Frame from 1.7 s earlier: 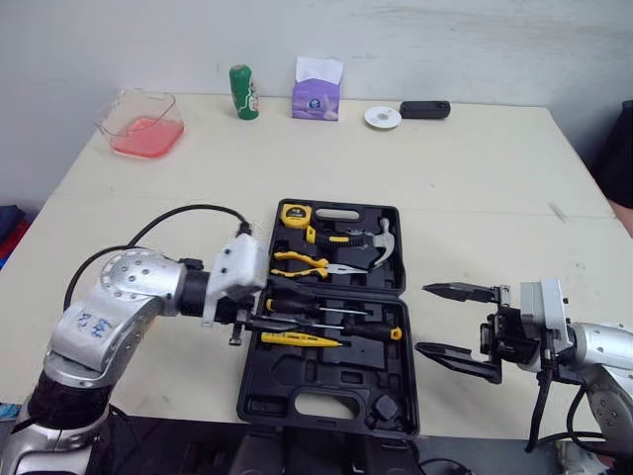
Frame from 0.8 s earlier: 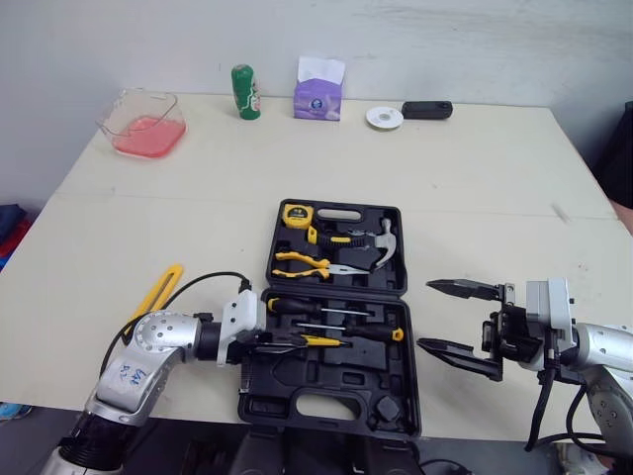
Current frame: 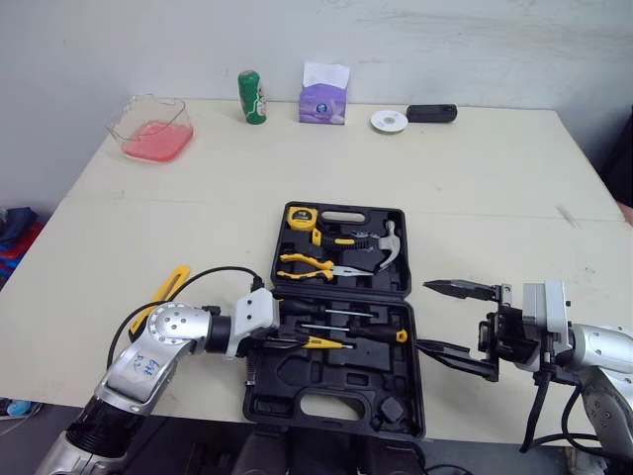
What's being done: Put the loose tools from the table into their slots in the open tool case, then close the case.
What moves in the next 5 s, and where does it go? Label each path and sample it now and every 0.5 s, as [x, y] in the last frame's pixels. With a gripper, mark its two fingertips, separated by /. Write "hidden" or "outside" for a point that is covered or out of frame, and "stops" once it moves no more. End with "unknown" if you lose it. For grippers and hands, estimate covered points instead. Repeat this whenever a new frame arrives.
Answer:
yellow utility knife: [147, 313] [147, 313] [147, 313] [147, 313] [147, 313] [147, 313] [147, 313] [147, 313] [146, 310] [167, 289] [225, 281]
left gripper: [308, 338]/[306, 344] outside outside outside outside [36, 281]/[66, 292] [106, 308]/[140, 322] [128, 315]/[163, 327] [133, 312]/[159, 322] [160, 293]/[172, 304] [214, 281]/[226, 301]
right gripper: [422, 284]/[414, 343] outside outside outside outside [519, 228]/[482, 265] [404, 228]/[397, 289] [387, 245]/[386, 309] [387, 243]/[384, 306] [408, 251]/[402, 312] [440, 270]/[434, 330]

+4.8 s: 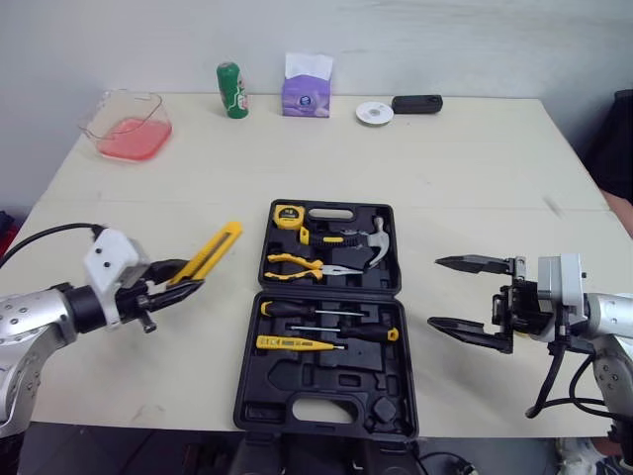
yellow utility knife: [201, 261] [262, 311] [324, 361] [332, 372] [328, 372] [325, 369] [328, 373] [330, 377] stops
left gripper: [192, 262]/[205, 282] [247, 310]/[258, 329] [302, 358]/[312, 376] [310, 369]/[318, 386] [306, 370]/[314, 387] [305, 368]/[312, 386] [321, 372]/[324, 386] [336, 376]/[337, 387] [345, 373]/[344, 383] [324, 343]/[325, 360] [303, 312]/[307, 338]
right gripper: [434, 261]/[427, 321] [450, 283]/[444, 345] [466, 305]/[461, 369] [461, 299]/[455, 362] [453, 288]/[446, 350] [454, 287]/[445, 347] [455, 295]/[445, 354] [455, 303]/[446, 361] [464, 308]/[452, 364] [503, 303]/[480, 350] [543, 298]/[508, 335]

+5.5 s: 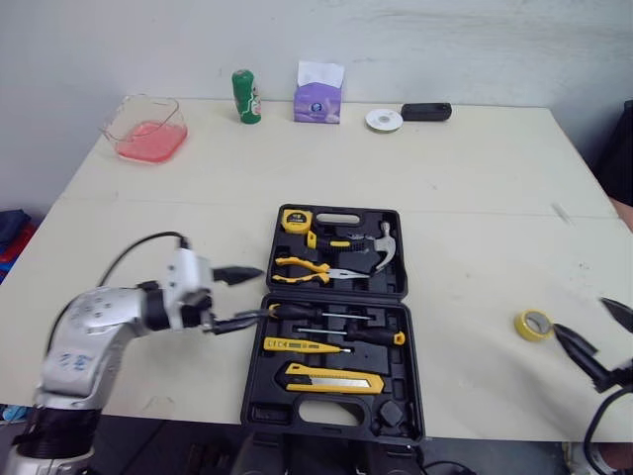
yellow tape roll: [531, 324] [531, 324] [531, 324] [531, 324] [533, 324] [537, 326] [539, 327] [539, 325] [531, 325] [482, 330] [421, 372]
left gripper: [265, 272]/[271, 314] [99, 294]/[133, 311] [34, 284]/[85, 291] [151, 238]/[191, 262] [266, 235]/[286, 281] [309, 268]/[319, 329] [336, 290]/[339, 360] [336, 292]/[339, 362] [337, 290]/[340, 359] [325, 298]/[323, 371] [303, 325]/[299, 398]
right gripper: [600, 298]/[553, 325] outside outside outside [585, 319]/[556, 355] [552, 319]/[538, 357] [533, 320]/[527, 359] [534, 320]/[523, 360] [529, 324]/[524, 342] [483, 331]/[481, 343] [425, 374]/[427, 390]

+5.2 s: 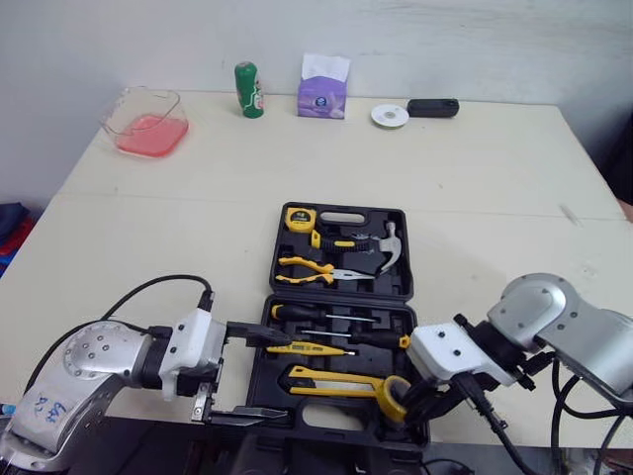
yellow tape roll: [396, 399] [401, 408] [400, 416] [399, 416] [399, 417] [399, 417] [399, 417] [398, 418] [398, 419] [398, 419] [398, 413]
left gripper: [293, 339]/[289, 413] [283, 340]/[284, 411] [283, 334]/[286, 404] [283, 333]/[286, 402] [284, 332]/[287, 400] [285, 334]/[287, 403] [284, 342]/[285, 411] [283, 343]/[283, 412] [276, 334]/[278, 400] [247, 296]/[258, 350] [251, 285]/[260, 324]
right gripper: [401, 402]/[405, 419] [405, 409]/[412, 425] [405, 416]/[412, 435] [400, 419]/[414, 448] [396, 422]/[416, 460] [398, 407]/[412, 434] [389, 417]/[392, 427] [382, 415]/[386, 424] [384, 401]/[388, 410] [411, 335]/[412, 341] [414, 313]/[415, 320]

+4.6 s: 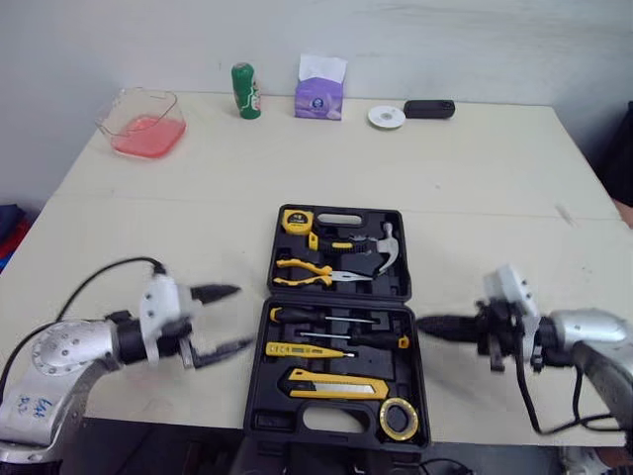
yellow utility knife: [331, 383] [332, 377] [333, 371] [334, 362] [335, 343] [336, 341] stops
yellow tape roll: [398, 419] [398, 411] [398, 404] [397, 393] [394, 374] [397, 369] [397, 367] stops
black plastic tool case: [336, 324] [338, 319] [339, 315] [341, 308] [342, 294] [342, 291] [339, 288] stops
left gripper: [241, 288]/[254, 340] [253, 284]/[261, 320] [265, 280]/[268, 299] [275, 274]/[274, 280] [279, 261]/[278, 268] [274, 266]/[274, 273] [256, 259]/[260, 265] [257, 222]/[258, 227] [278, 233]/[278, 239] [289, 235]/[288, 241] [291, 235]/[290, 241]
right gripper: [416, 322]/[417, 328] [413, 311]/[414, 318] [409, 300]/[410, 308] [407, 289]/[408, 297] [406, 278]/[407, 286] [405, 271]/[406, 278] [412, 260]/[412, 266] [412, 232]/[412, 236] [404, 245]/[405, 251] [398, 249]/[399, 256] [391, 251]/[393, 258]

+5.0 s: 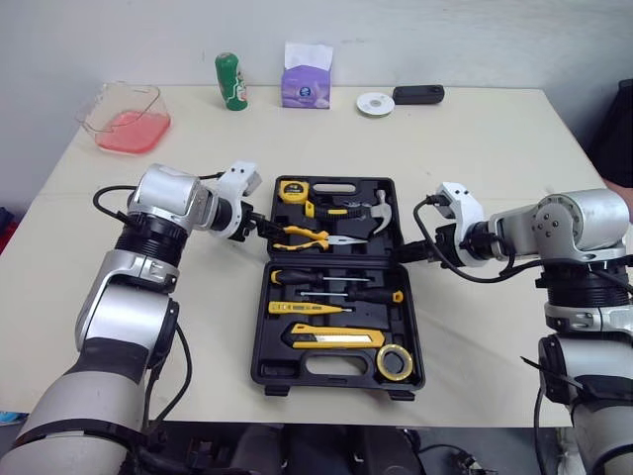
yellow utility knife: [334, 336] [334, 336] [334, 336] [335, 334] [337, 328] [335, 300] [319, 292] [313, 304] hidden hidden hidden
yellow tape roll: [396, 362] [396, 362] [396, 362] [397, 360] [399, 354] [393, 324] [372, 316] [366, 330] hidden hidden hidden
black plastic tool case: [338, 284] [338, 284] [338, 284] [339, 282] [342, 277] [342, 235] [333, 230] [321, 277] [314, 286] stops
left gripper: [291, 235]/[290, 241] [292, 235]/[291, 241] [292, 235]/[291, 241] [294, 234]/[292, 240] [295, 231]/[294, 238] [285, 200]/[287, 207] [261, 193]/[269, 200] [236, 226]/[246, 235] [186, 237]/[200, 250] [223, 236]/[224, 241] [247, 262]/[248, 268]
right gripper: [391, 251]/[393, 258] [387, 248]/[389, 255] [388, 242]/[390, 250] [389, 238]/[390, 246] [389, 229]/[390, 237] [398, 210]/[396, 219] [404, 206]/[396, 213] [412, 242]/[400, 256] [447, 263]/[427, 297] [423, 295]/[416, 309] [401, 297]/[399, 303]

